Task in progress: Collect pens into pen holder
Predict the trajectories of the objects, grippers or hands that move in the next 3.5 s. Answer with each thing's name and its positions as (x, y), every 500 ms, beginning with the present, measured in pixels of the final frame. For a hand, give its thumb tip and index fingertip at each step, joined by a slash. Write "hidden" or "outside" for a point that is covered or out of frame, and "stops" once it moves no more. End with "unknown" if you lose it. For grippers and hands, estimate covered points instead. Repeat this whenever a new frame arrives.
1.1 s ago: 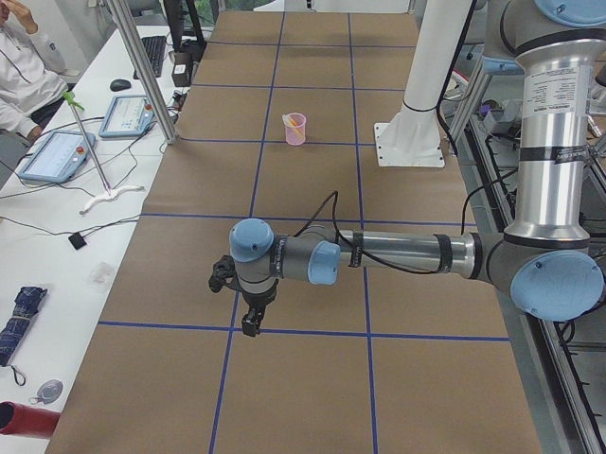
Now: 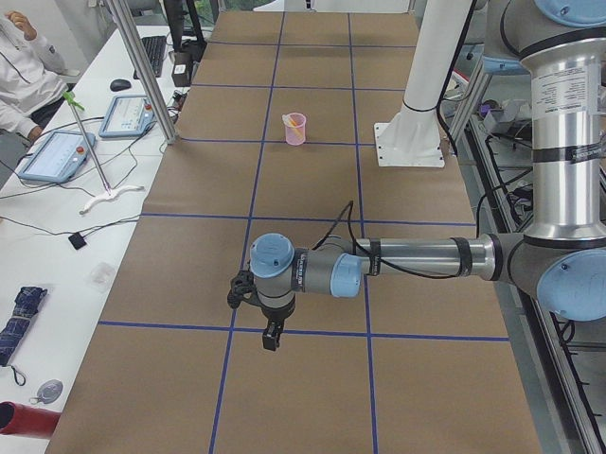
human hand on the left: (41, 129)/(40, 137) (41, 129)/(40, 137) (42, 124)/(43, 131) (44, 116)/(48, 122) (47, 108)/(53, 113) (52, 101)/(59, 106) (59, 95)/(65, 100) (65, 91)/(70, 96)
human hand on the right: (11, 21)/(6, 14) (7, 28)/(2, 23) (8, 32)/(3, 25) (12, 33)/(6, 25) (16, 34)/(8, 25) (26, 44)/(20, 39) (40, 58)/(37, 60) (51, 70)/(50, 77)

